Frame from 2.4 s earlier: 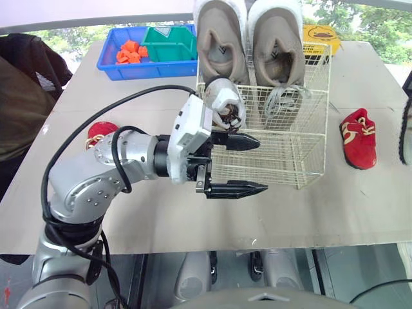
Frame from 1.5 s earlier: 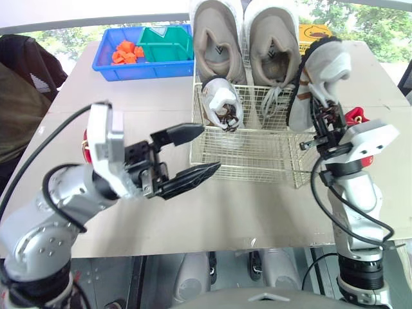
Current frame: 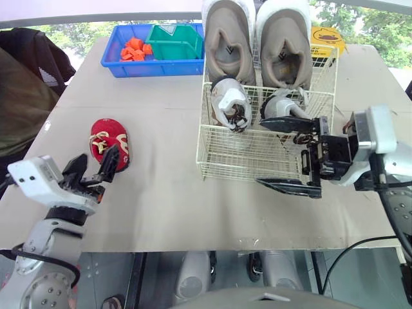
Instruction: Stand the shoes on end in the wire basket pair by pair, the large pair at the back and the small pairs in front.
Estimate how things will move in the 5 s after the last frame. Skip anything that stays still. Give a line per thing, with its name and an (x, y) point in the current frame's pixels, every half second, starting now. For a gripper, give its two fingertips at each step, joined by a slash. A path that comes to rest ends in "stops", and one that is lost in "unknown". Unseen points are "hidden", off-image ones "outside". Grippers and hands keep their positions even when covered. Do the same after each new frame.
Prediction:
small red shoe: (109, 145) (107, 144) (98, 141) (92, 138) (93, 137) (113, 107) (157, 94) (209, 116) (242, 121) (238, 89) (236, 67)
left gripper: (86, 154)/(117, 145) (96, 166)/(118, 158) (97, 170)/(113, 163) (74, 165)/(100, 158) (68, 155)/(93, 150) (88, 125)/(104, 126) (126, 103)/(137, 112) (178, 105)/(177, 119) (210, 101)/(203, 116) (201, 85)/(200, 92) (208, 74)/(212, 77)
right gripper: (256, 180)/(259, 123) (251, 179)/(254, 123) (250, 178)/(252, 123) (251, 179)/(253, 125) (251, 178)/(255, 125) (255, 154)/(259, 100) (254, 132)/(256, 84) (246, 129)/(244, 93) (243, 120)/(240, 94) (249, 96)/(251, 79) (254, 80)/(258, 68)

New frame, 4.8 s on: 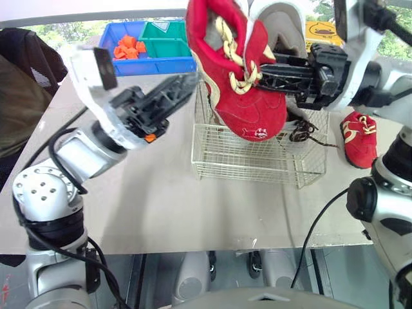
small red shoe: (236, 68) (239, 66) (222, 68) (230, 110) (237, 137) (241, 141) (246, 145) (248, 147) stops
small red shoe: (359, 140) (359, 140) (362, 140) (362, 140) (362, 140) (362, 140) (362, 140) (367, 137) (379, 130) (383, 121) (351, 105)
left gripper: (195, 74)/(199, 77) (223, 79)/(229, 80) (205, 77)/(209, 80) (212, 111)/(215, 122) (219, 133)/(223, 152) (226, 135)/(231, 165) (232, 138)/(240, 178) (237, 135)/(244, 182) (240, 125)/(243, 172) (237, 117)/(239, 165) (217, 118)/(223, 170)
right gripper: (254, 80)/(257, 68) (255, 80)/(259, 68) (277, 95)/(285, 57) (296, 155)/(310, 114) (313, 184)/(329, 145) (329, 165)/(342, 140) (346, 146)/(354, 135) (360, 133)/(367, 130) (371, 128)/(379, 125) (374, 122)/(383, 119) (343, 111)/(356, 109)

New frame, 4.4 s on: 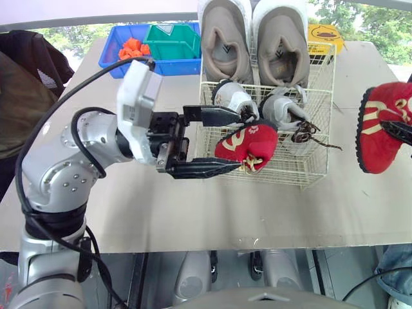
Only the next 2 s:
small red shoe: (389, 124) (357, 108) (331, 107) (308, 130) (292, 144)
left gripper: (241, 117)/(242, 164) (221, 118)/(226, 169) (198, 130)/(205, 178) (183, 148)/(188, 186) (185, 148)/(190, 185)
right gripper: (380, 124)/(388, 121) (349, 113)/(362, 111) (324, 115)/(340, 113) (302, 141)/(323, 132) (284, 161)/(312, 144)

